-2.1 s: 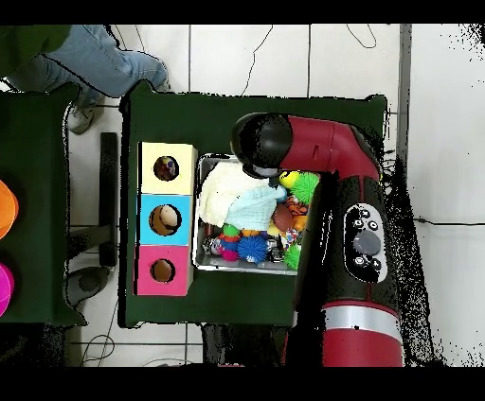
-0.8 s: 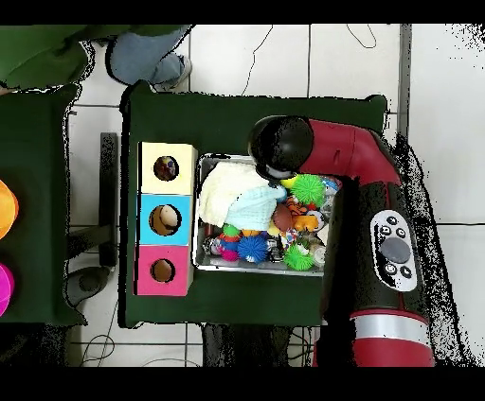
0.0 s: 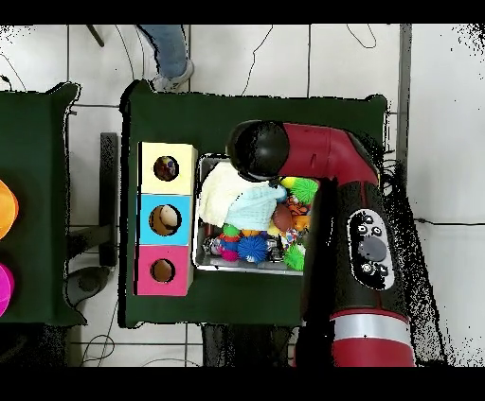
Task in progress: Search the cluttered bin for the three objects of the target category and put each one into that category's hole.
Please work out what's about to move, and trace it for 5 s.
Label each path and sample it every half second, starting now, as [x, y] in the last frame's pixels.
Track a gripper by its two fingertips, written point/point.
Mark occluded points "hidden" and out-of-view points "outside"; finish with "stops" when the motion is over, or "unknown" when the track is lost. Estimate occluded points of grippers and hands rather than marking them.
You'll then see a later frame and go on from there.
gripper: [256, 147]/[273, 147] [253, 169]/[270, 169] [243, 194]/[261, 194] [239, 181]/[257, 181] [235, 179]/[252, 179] [235, 185]/[251, 184] [234, 188]/[249, 187] [234, 183]/[249, 182] [233, 179]/[248, 178] [241, 178]/[241, 178] [241, 178]/[241, 178]

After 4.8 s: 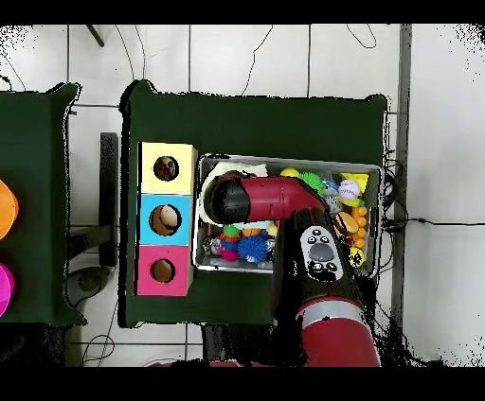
cream cloth: [232, 192] [232, 192] [232, 192] [232, 192] [232, 192] [232, 192] [232, 192] [232, 192] [238, 193] [260, 196] [268, 199]
light blue cloth: [249, 209] [249, 209] [249, 209] [249, 209] [249, 209] [249, 209] [249, 209] [249, 209] hidden [237, 211] [237, 211]
gripper: [241, 178]/[241, 178] [240, 179]/[241, 178] [233, 179]/[248, 178] [233, 181]/[247, 179] [231, 182]/[246, 181] [234, 181]/[242, 180] [239, 182]/[239, 182] [240, 181]/[240, 181] [252, 178]/[252, 178] [283, 182]/[283, 182] [284, 187]/[284, 187]

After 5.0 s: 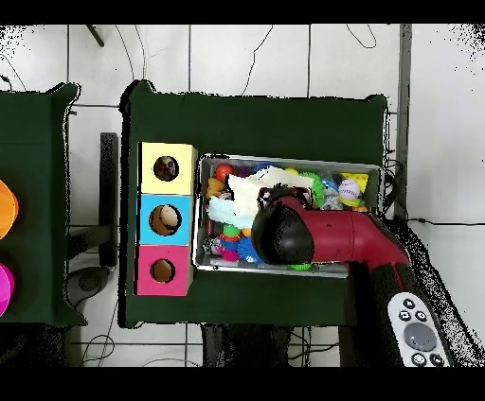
cream cloth: [268, 199] [266, 210] [274, 218] [281, 221] [285, 222] [285, 222] [281, 217] [277, 211] stops
gripper: [285, 185]/[285, 185] [282, 202]/[282, 202] [296, 216]/[296, 216] [310, 216]/[310, 216] [314, 216]/[314, 216] [314, 216]/[314, 216] [308, 210]/[308, 210] [294, 206]/[310, 202] [293, 205]/[310, 201] [271, 197]/[287, 195] [244, 187]/[261, 185]

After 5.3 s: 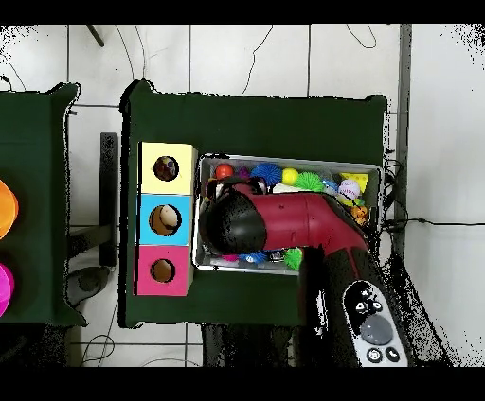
gripper: [231, 180]/[249, 178] [212, 172]/[230, 169] [214, 165]/[230, 162] [229, 165]/[245, 162] [241, 167]/[257, 164] [244, 170]/[259, 167] [241, 171]/[256, 169] [235, 173]/[250, 170] [236, 174]/[251, 171] [236, 175]/[251, 173] [231, 185]/[246, 183]

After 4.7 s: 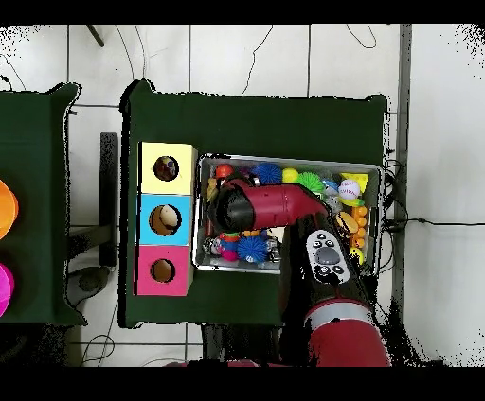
gripper: [235, 178]/[249, 176] [227, 191]/[242, 189] [216, 197]/[231, 194] [210, 205]/[224, 201] [215, 209]/[228, 205] [224, 207]/[237, 203] [228, 199]/[242, 195] [225, 191]/[239, 187] [226, 190]/[239, 186] [230, 191]/[243, 187] [231, 191]/[244, 188]

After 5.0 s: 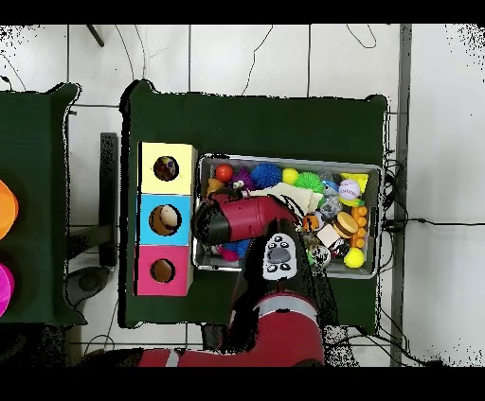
gripper: [231, 191]/[244, 188] [227, 190]/[241, 187] [227, 194]/[241, 193] [223, 196]/[237, 194] [219, 197]/[233, 195] [217, 201]/[231, 198] [213, 208]/[226, 206] [214, 213]/[228, 209] [223, 211]/[236, 207] [227, 208]/[240, 204] [225, 203]/[238, 200]

